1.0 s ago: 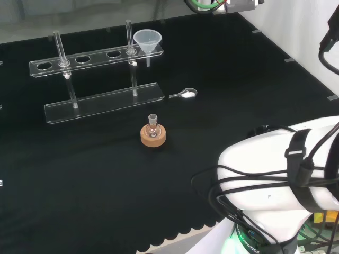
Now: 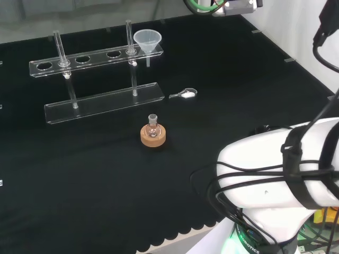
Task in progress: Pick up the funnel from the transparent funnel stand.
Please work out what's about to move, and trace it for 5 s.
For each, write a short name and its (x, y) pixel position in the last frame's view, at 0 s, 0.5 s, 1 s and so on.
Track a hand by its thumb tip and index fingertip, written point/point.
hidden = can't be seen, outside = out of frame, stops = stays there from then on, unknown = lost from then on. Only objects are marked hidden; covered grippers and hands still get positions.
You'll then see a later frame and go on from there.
robot hand: outside outside outside outside (131, 35)/(147, 22) (132, 41)/(148, 27) (135, 44)/(150, 30) (138, 48)/(149, 34) (143, 51)/(148, 37) stops

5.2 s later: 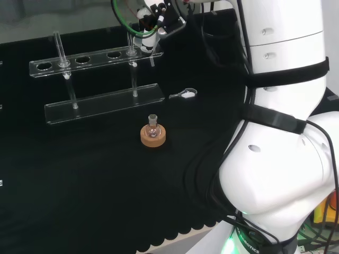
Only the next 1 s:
translucent plastic funnel: (147, 43) (148, 29) (149, 15)
robot hand: (146, 53)/(145, 38) (147, 40)/(146, 24) (147, 27)/(148, 11)

